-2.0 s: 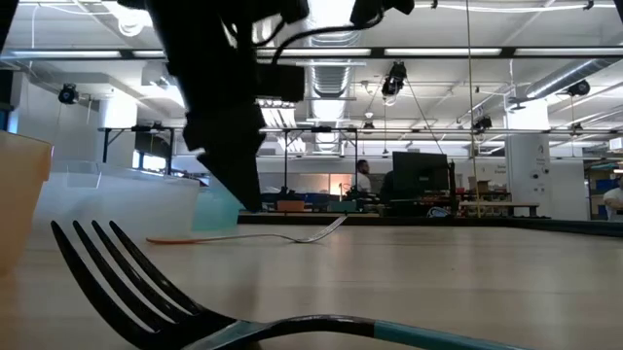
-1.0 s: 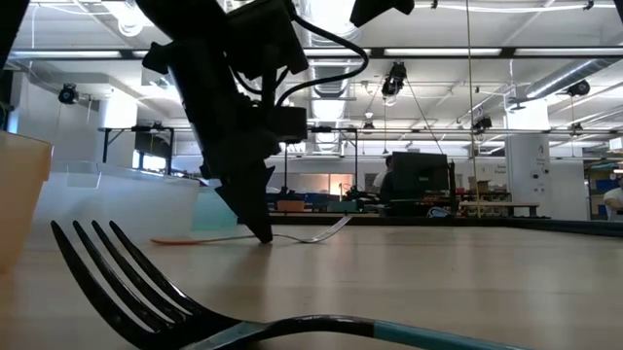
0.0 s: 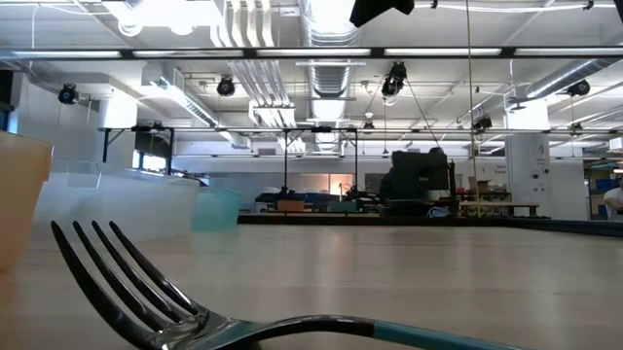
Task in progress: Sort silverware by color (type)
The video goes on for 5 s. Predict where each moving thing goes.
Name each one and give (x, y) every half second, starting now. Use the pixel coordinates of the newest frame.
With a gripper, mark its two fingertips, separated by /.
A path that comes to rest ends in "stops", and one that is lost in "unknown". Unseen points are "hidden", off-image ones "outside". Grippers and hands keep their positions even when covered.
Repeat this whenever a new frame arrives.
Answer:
teal-handled fork: (311, 323) (311, 323) (311, 323) (311, 323) (311, 323) (311, 323) (326, 319) (297, 291) (227, 158) (167, 127) (173, 142)
robot's left gripper: outside outside outside outside (283, 73)/(202, 24) (427, 324)/outside outside (312, 306)/(312, 306) (247, 136)/(247, 136) (185, 129)/(184, 129) (177, 143)/(177, 143)

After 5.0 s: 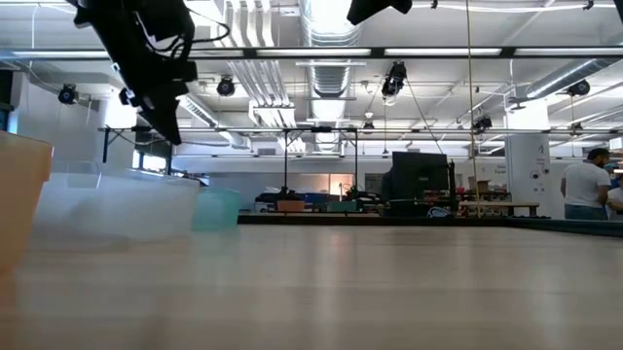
robot's left gripper: (177, 143)/(177, 143) (169, 160)/(171, 161) (182, 153)/(184, 153) (187, 148)/(189, 149) (188, 159)/(189, 157) (190, 166)/(191, 164) (172, 145)/(173, 143) (168, 96)/(169, 94) stops
robot's right gripper: (351, 20)/(354, 23) (351, 20)/(354, 23) (351, 20)/(354, 23) (351, 20)/(354, 23) (351, 20)/(354, 23) (351, 20)/(354, 23) (351, 20)/(354, 23) (351, 20)/(354, 23) (350, 20)/(353, 23) (360, 11)/(363, 14) outside/(413, 0)

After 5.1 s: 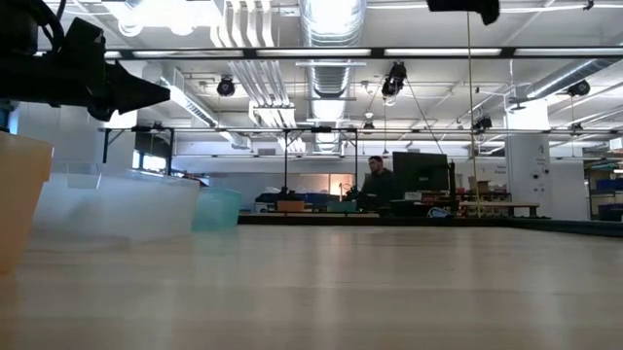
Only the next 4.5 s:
robot's right gripper: (422, 5)/(424, 9) (466, 30)/(468, 33) (479, 59)/(481, 61) (477, 94)/(480, 96) (491, 165)/(493, 164) stops

